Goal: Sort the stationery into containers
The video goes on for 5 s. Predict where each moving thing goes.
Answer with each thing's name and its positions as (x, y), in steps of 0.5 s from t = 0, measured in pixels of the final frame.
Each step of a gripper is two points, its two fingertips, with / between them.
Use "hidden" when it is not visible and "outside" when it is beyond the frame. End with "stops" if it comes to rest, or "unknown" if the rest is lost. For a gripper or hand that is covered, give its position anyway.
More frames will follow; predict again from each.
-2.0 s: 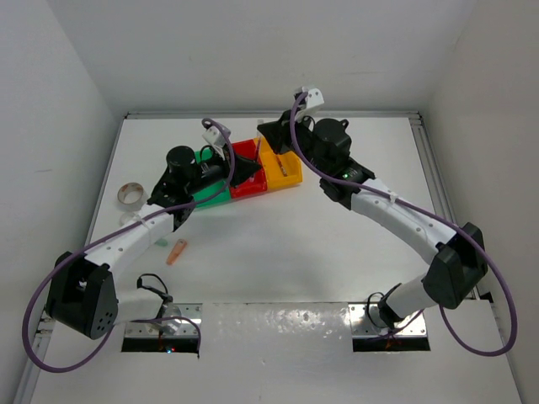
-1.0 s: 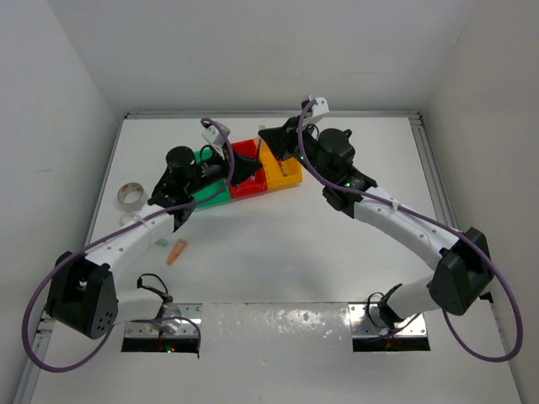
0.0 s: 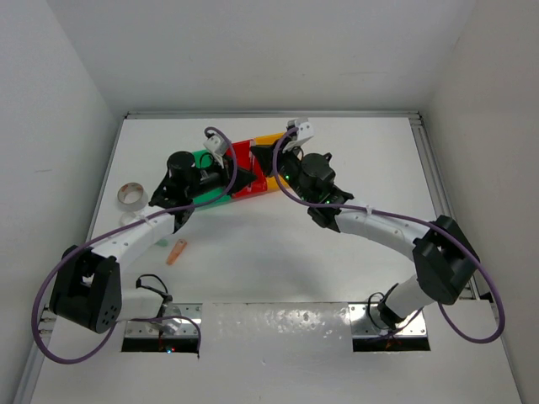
red pen with clear cap: (251, 166) (253, 158) (250, 154) (250, 155) (251, 161) (251, 168) (250, 169) (249, 166) (247, 163) (257, 159) (279, 154)
robot's left gripper: (256, 174)/(256, 174) (257, 167)/(257, 168) (255, 163)/(256, 163) (255, 164)/(256, 165) (254, 167)/(254, 168) (254, 176)/(255, 176) (253, 178)/(254, 178) (253, 180)/(254, 180) (251, 168)/(252, 169) (245, 159)/(258, 174) (221, 156)/(244, 169)
robot's right gripper: (253, 149)/(253, 149) (257, 163)/(264, 160) (274, 126)/(277, 125) (246, 137)/(256, 132) (248, 145)/(248, 144) (249, 155)/(250, 155) (246, 158)/(246, 158) (243, 158)/(244, 158) (244, 163)/(245, 162) (255, 160)/(255, 160) (277, 145)/(277, 145)

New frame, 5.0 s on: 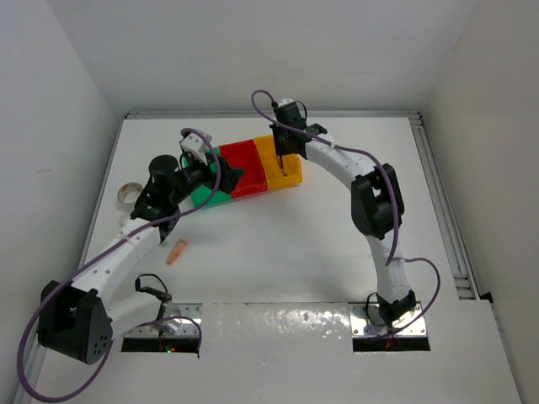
red pen with clear cap: (280, 154) (279, 165) (277, 167) stops
orange highlighter: (176, 252) (176, 252) (176, 252) (176, 252) (176, 252) (176, 252) (176, 250) (181, 233) (219, 172) (240, 161) (241, 167)
robot's left gripper: (220, 156)/(244, 169) (213, 158)/(238, 169) (213, 158)/(239, 169) (213, 156)/(238, 168) (191, 169)/(213, 183) (170, 240)/(188, 255) (177, 248)/(184, 253) (183, 229)/(187, 231) (216, 163)/(221, 164) (239, 157)/(244, 156) (239, 161)/(244, 161)
robot's right gripper: (279, 148)/(279, 148) (279, 162)/(279, 162) (276, 162)/(278, 162) (274, 164)/(280, 163) (279, 120)/(291, 118) (291, 167)/(305, 164) (296, 168)/(311, 165) (303, 166)/(318, 164) (308, 167)/(322, 165) (319, 173)/(335, 171) (324, 173)/(339, 172)

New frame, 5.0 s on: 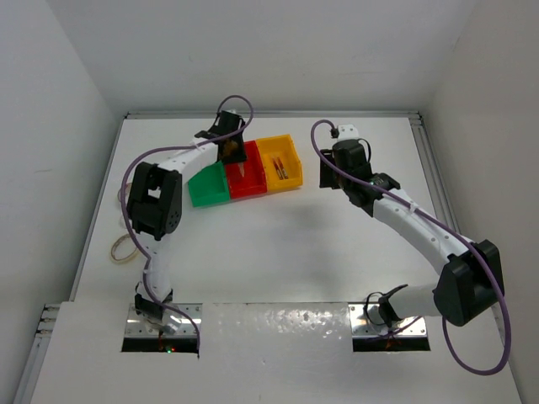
orange highlighter: (241, 167) (252, 168) stops
green highlighter: hidden hidden (152, 241) (152, 241) (152, 241) (152, 241) (153, 241) (155, 241) (154, 243) (153, 245) (158, 225)
robot's left gripper: (239, 161)/(244, 160) (241, 153)/(254, 150) (229, 142)/(240, 142) (148, 220)/(164, 233) (130, 191)/(149, 191) (141, 218)/(158, 205) (142, 238)/(152, 225) (147, 241)/(155, 232) (149, 243)/(157, 236) (152, 248)/(155, 245) (151, 239)/(152, 238)
robot's right gripper: (324, 173)/(339, 172) (326, 177)/(342, 174) (323, 177)/(339, 174) (318, 191)/(333, 186) (310, 193)/(325, 189) (310, 189)/(322, 190) (301, 177)/(313, 177) (308, 179)/(321, 180) (312, 180)/(325, 182) (315, 181)/(328, 182) (322, 184)/(335, 186)

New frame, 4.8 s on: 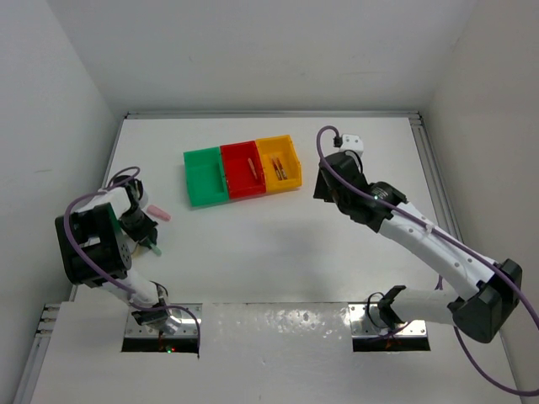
green highlighter: (152, 245) (170, 192) (220, 171) (245, 171) stops
pink highlighter: (158, 213) (158, 213) hidden hidden hidden hidden hidden (158, 213) (158, 214) (157, 214) (163, 190)
robot's left gripper: (152, 247)/(153, 246) (148, 192)/(149, 191) (243, 163)/(244, 162) (246, 169)/(248, 169) (243, 172)/(250, 170) (242, 161)/(247, 160) (154, 158)/(161, 155) (152, 218)/(162, 212) (156, 222)/(166, 216) (159, 220)/(163, 218) (161, 208)/(164, 206)
robot's right gripper: (319, 184)/(332, 185) (324, 184)/(337, 185) (330, 192)/(343, 193) (338, 195)/(352, 196) (346, 195)/(360, 197) (342, 198)/(356, 199) (330, 202)/(343, 202) (324, 206)/(337, 205) (326, 205)/(339, 204) (328, 205)/(341, 204) (334, 207)/(347, 207)

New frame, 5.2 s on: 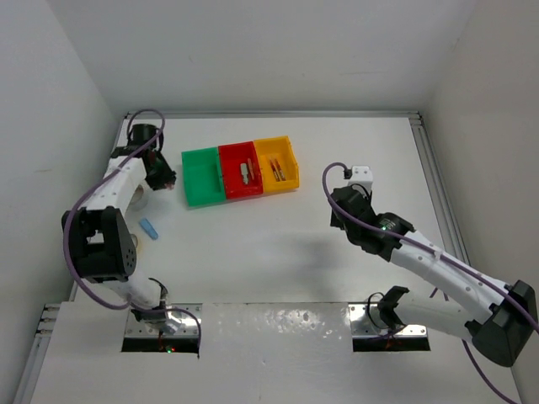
pink highlighter: (166, 180) (237, 160) (236, 171) (234, 175) stops
blue highlighter: (148, 229) hidden hidden hidden (148, 229) (148, 229) (148, 229) (148, 230) (145, 230) (146, 231) (155, 213)
thin beige tape roll: (126, 247) (126, 247) (126, 247) (126, 247) (126, 247) (126, 247) (128, 246) (135, 236) (169, 247) (180, 236) (179, 233)
robot's left gripper: (169, 187)/(173, 184) (239, 160)/(243, 159) (236, 176)/(240, 175) (233, 171)/(243, 169) (216, 130)/(227, 128) (133, 221)/(146, 212) (139, 236)/(148, 229) (145, 234)/(151, 229) (140, 228)/(149, 222) (138, 235)/(147, 229) (146, 236)/(149, 234)
robot's right gripper: (338, 210)/(351, 211) (343, 216)/(356, 217) (348, 216)/(362, 218) (349, 217)/(363, 219) (342, 214)/(356, 214) (323, 202)/(337, 201) (325, 200)/(338, 200) (329, 201)/(342, 200) stops

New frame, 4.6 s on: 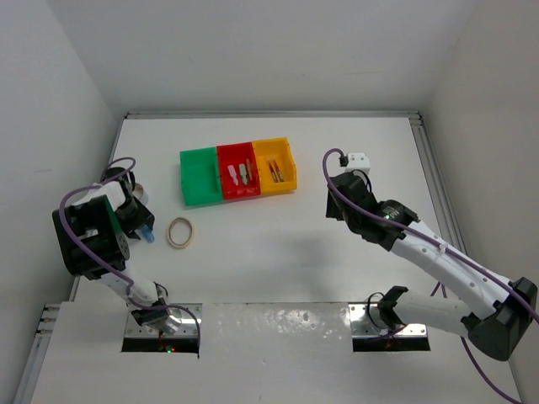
blue highlighter: (146, 232) (159, 205) (172, 178) (221, 171) (233, 175) stops
thin beige tape roll: (180, 232) (178, 233) (175, 233) (175, 233) (175, 233) (175, 233) (175, 233) (175, 233) (172, 231) (174, 206) (195, 170)
robot's left gripper: (141, 238)/(150, 231) (146, 236)/(149, 233) (165, 186)/(169, 183) (240, 165)/(244, 164) (235, 176)/(241, 174) (232, 156)/(240, 154) (143, 189)/(166, 189) (153, 223)/(170, 227) (162, 228)/(162, 228) (156, 204)/(157, 204) (193, 144)/(193, 144)
robot's right gripper: (331, 202)/(345, 202) (331, 203)/(345, 202) (331, 202)/(344, 202) (337, 211)/(350, 211) (345, 213)/(359, 214) (344, 215)/(358, 215) (338, 214)/(352, 214) (341, 216)/(355, 217) stops

